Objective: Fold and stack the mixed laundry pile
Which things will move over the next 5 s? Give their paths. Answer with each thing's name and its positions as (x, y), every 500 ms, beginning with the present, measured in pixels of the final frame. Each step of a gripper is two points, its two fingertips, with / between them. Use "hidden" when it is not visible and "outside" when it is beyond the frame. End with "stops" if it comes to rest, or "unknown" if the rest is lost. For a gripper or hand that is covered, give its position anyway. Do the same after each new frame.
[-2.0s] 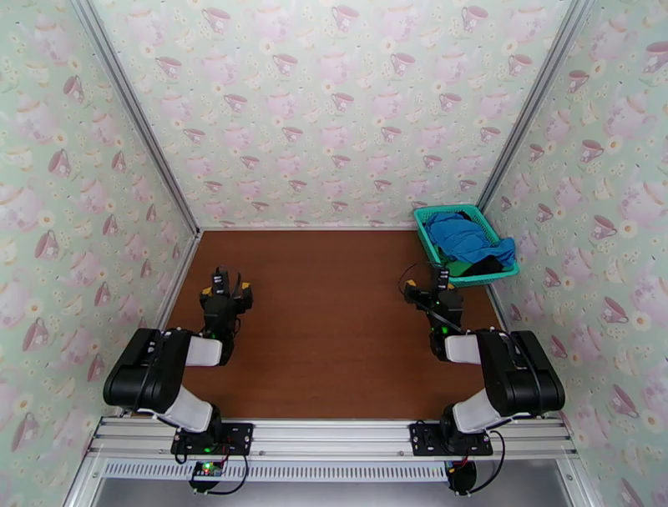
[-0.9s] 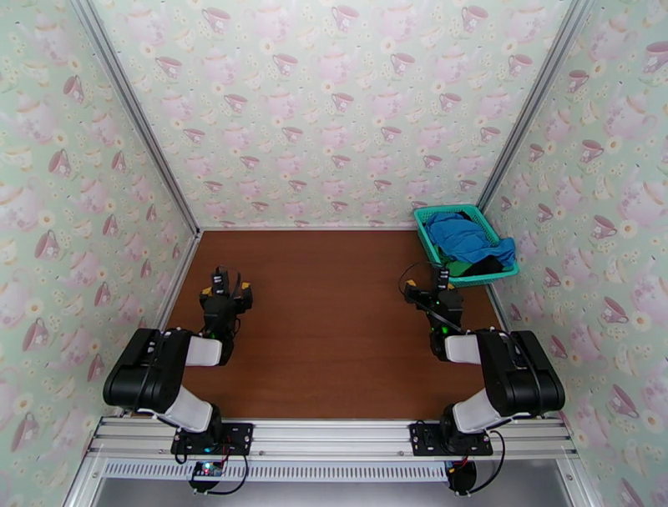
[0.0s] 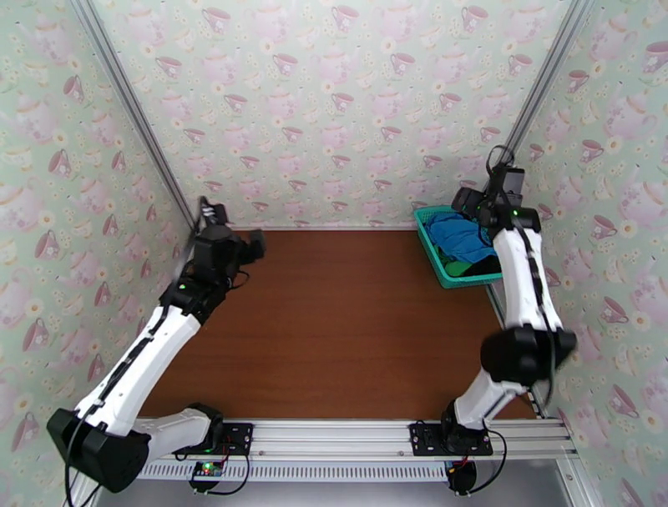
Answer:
blue t-shirt: (466, 238) (466, 238) (466, 238) (464, 237) (456, 226) (422, 242) (386, 266) (381, 274) (381, 276) (381, 280) (348, 261)
left gripper: (216, 242)/(259, 236) (250, 275)/(290, 276) (259, 276)/(297, 279) (265, 276)/(302, 280) (267, 275)/(304, 280) (275, 271)/(312, 282) (305, 287)/(338, 304) (317, 258)/(342, 282) (341, 262)/(355, 294) (352, 265)/(365, 291) (315, 234)/(326, 252)
right gripper: (457, 200)/(491, 211) (441, 236)/(469, 245) (444, 241)/(463, 247) (450, 236)/(461, 240) (469, 191)/(473, 195) (435, 159)/(436, 165) (386, 178)/(387, 185) (383, 194)/(384, 200) (383, 199)/(384, 206) (381, 204)/(382, 211) (364, 189)/(365, 195)

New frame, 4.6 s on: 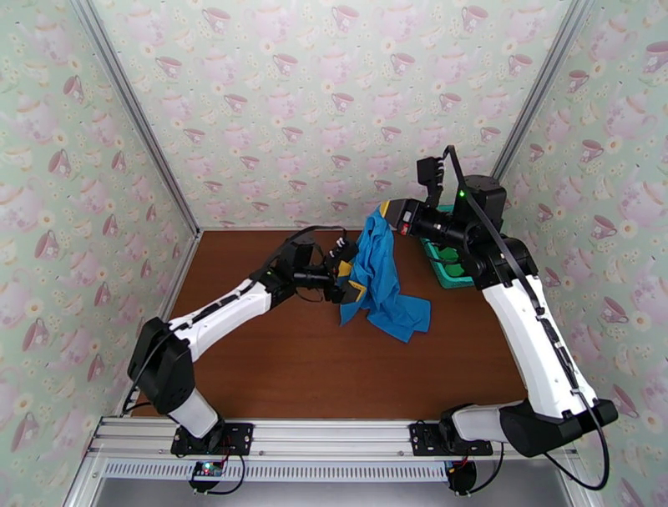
blue t-shirt: (381, 281) (340, 256) (300, 231) (273, 221) (299, 270) (312, 315) (309, 324) (315, 327) (325, 330) (334, 334) (331, 336)
left gripper: (353, 265)/(366, 289) (306, 226)/(316, 242) (260, 187)/(266, 196) (228, 176)/(232, 178) (255, 272)/(259, 277) (291, 378)/(294, 382) (299, 346)/(311, 359) (291, 326)/(314, 337) (293, 330)/(311, 340) (295, 333)/(308, 343) (278, 309)/(304, 312)
right gripper: (380, 205)/(381, 212) (360, 185)/(360, 191) (340, 164)/(340, 169) (328, 161)/(328, 166) (349, 228)/(349, 234) (371, 302)/(372, 307) (373, 303)/(379, 313) (376, 295)/(384, 304) (380, 272)/(386, 279) (385, 249)/(388, 253) (387, 265)/(390, 268)

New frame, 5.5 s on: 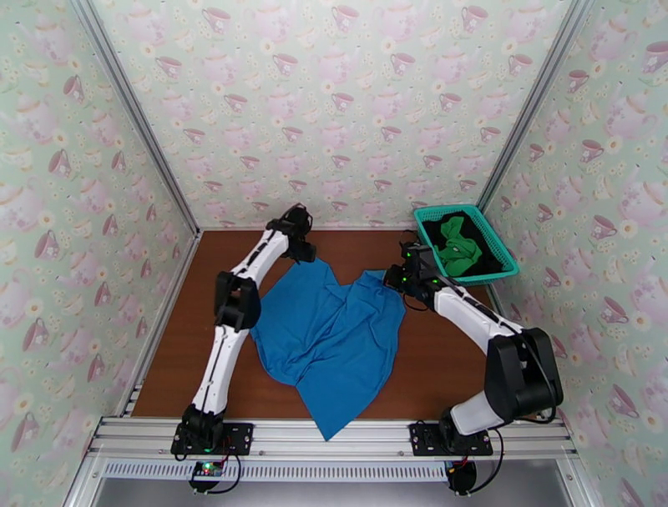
blue t-shirt: (331, 338) (331, 338) (335, 336) (340, 333) (344, 331) (365, 384) (339, 357) (330, 323) (328, 313) stops
left gripper: (296, 258)/(313, 260) (300, 266)/(313, 268) (245, 272)/(256, 276) (190, 279)/(198, 283) (136, 285)/(141, 291) (196, 288)/(200, 293) (262, 281)/(266, 282) (264, 266)/(272, 266) (252, 258)/(267, 257) (234, 316)/(258, 310) (215, 375)/(244, 354)
right gripper: (384, 280)/(387, 283) (381, 286)/(385, 290) outside outside outside (572, 247)/(570, 259) (378, 241)/(382, 243) (370, 236)/(376, 238) (373, 233)/(385, 235) (365, 295)/(371, 304) (356, 327)/(359, 338)

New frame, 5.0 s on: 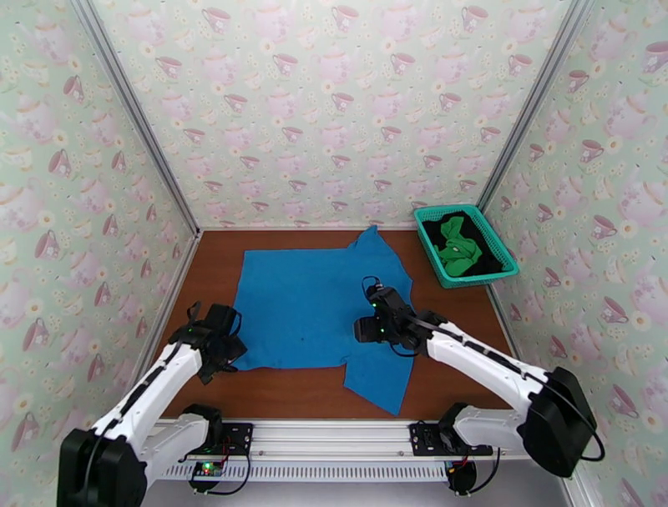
blue t-shirt: (328, 313) (328, 313) (328, 312) (328, 311) (329, 311) (328, 310) (327, 301) (325, 292) stops
left gripper: (215, 375)/(244, 354) (224, 368)/(242, 355) (229, 357)/(239, 350) (229, 351)/(238, 345) (230, 348)/(236, 343) (230, 345)/(235, 341) (230, 329)/(236, 325) (231, 313)/(238, 309) (224, 317)/(246, 301) (217, 319)/(247, 299) (229, 323)/(247, 313)
right gripper: (356, 327)/(359, 338) (352, 328)/(356, 339) (349, 345)/(356, 357) (345, 374)/(357, 388) (345, 393)/(358, 405) (353, 388)/(361, 396) (356, 348)/(363, 355) (360, 308)/(366, 313) (361, 291)/(367, 297) (358, 281)/(365, 291) (375, 314)/(381, 322)

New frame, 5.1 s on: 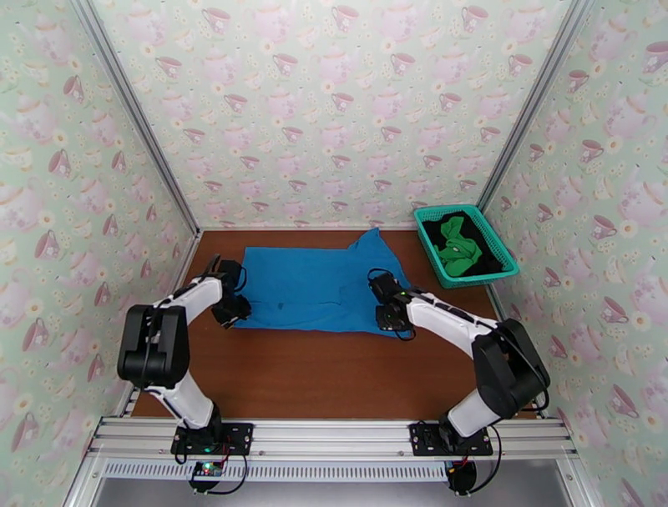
blue t-shirt: (325, 289) (325, 297) (326, 306) (327, 313) (327, 313) (327, 313) (327, 313) (327, 313) (327, 313) (324, 315) (323, 320)
left gripper: (232, 323)/(246, 316) (233, 335)/(245, 330) (227, 351)/(247, 341) (217, 332)/(250, 317) (224, 281)/(251, 271) (234, 275)/(253, 268) (239, 273)/(248, 271) (241, 274)/(248, 272) (243, 274)/(248, 272) (239, 282)/(243, 280) (233, 295)/(238, 293)
right gripper: (379, 321)/(384, 329) (389, 332)/(393, 338) (396, 343)/(401, 349) (390, 315)/(398, 321) (372, 266)/(384, 271) (373, 266)/(386, 270) (385, 257)/(394, 261) (384, 258)/(391, 261) (383, 260)/(387, 262) (392, 269)/(396, 272) (399, 288)/(404, 291)

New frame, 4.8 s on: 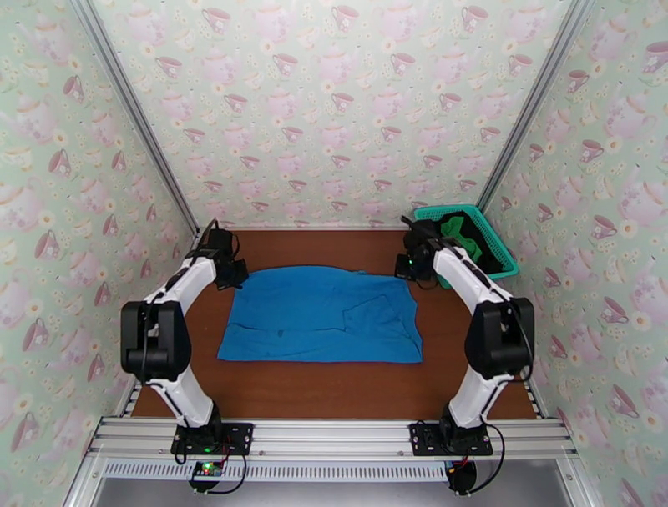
left gripper: (236, 286)/(240, 285) (230, 308)/(236, 306) (209, 313)/(241, 302) (203, 308)/(242, 296) (203, 305)/(242, 294) (203, 305)/(243, 293) (205, 306)/(245, 295) (208, 305)/(247, 294) stops
right gripper: (398, 274)/(402, 277) (401, 307)/(406, 311) (396, 290)/(407, 295) (392, 287)/(406, 293) (391, 296)/(402, 302) (391, 309)/(397, 313) (391, 310)/(397, 313) (387, 295)/(397, 299) (384, 280)/(397, 285) stops

